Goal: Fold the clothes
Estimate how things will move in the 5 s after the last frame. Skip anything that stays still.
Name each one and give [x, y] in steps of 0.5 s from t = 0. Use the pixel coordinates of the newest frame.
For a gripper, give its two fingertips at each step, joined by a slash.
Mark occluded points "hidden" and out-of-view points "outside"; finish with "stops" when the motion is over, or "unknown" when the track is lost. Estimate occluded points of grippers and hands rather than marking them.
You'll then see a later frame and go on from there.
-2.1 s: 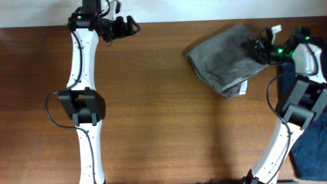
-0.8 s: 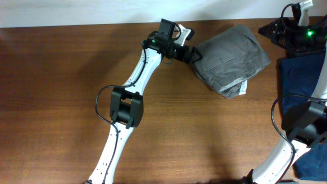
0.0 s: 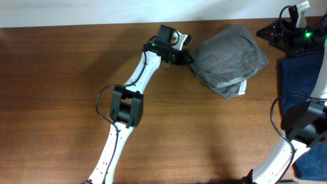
folded grey shorts: [229, 60] [188, 57] [141, 52] [81, 55] [69, 53] [58, 56] [56, 57] [55, 57] [55, 57] [53, 57] [54, 54]
robot's left gripper: [193, 60]/[193, 60] [147, 54]/[147, 54] [108, 60]/[108, 59] [48, 66]/[48, 65] [38, 58]/[38, 58] [27, 68]/[28, 68] [32, 78]/[45, 59] [52, 86]/[68, 68] [61, 91]/[61, 91] [66, 93]/[66, 93] [66, 85]/[66, 85]
robot's right gripper: [257, 34]/[269, 42] [257, 34]/[269, 42] [257, 32]/[270, 40] [256, 31]/[269, 38] [238, 29]/[251, 33] [236, 30]/[249, 33] [234, 30]/[248, 34] [232, 30]/[245, 34] stops

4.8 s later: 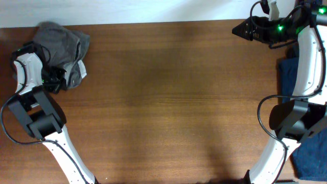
folded grey shorts: [53, 56] [55, 50] [56, 47] [52, 48] stops
robot's left gripper: [67, 90]/[67, 90] [71, 75]/[71, 75] [77, 70]/[77, 70] [66, 78]/[69, 71] [75, 76]/[81, 60] [67, 63]/[78, 43] [72, 39]/[90, 24] stops
robot's right gripper: [232, 32]/[247, 35] [232, 31]/[246, 35] [231, 32]/[245, 35] [231, 32]/[245, 36] [233, 31]/[249, 35] [239, 31]/[258, 37] [257, 53]/[286, 58] [259, 85]/[291, 88] [258, 85]/[290, 88] [258, 81]/[289, 85] [258, 84]/[293, 79]

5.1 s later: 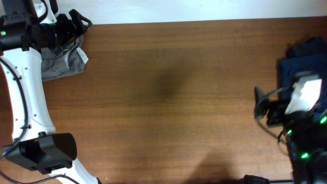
robot's left gripper: [73, 40]/[91, 24] [73, 40]/[91, 24] [73, 40]/[91, 24] [73, 40]/[91, 24] [73, 40]/[91, 24] [73, 40]/[91, 24] [74, 57]/[94, 40] [89, 71]/[118, 66] [82, 98]/[108, 91] [77, 115]/[103, 107] [79, 123]/[104, 116]
robot's right gripper: [255, 88]/[290, 83] [233, 110]/[262, 102] [231, 111]/[261, 104] [229, 113]/[257, 109] [232, 112]/[260, 110] stops

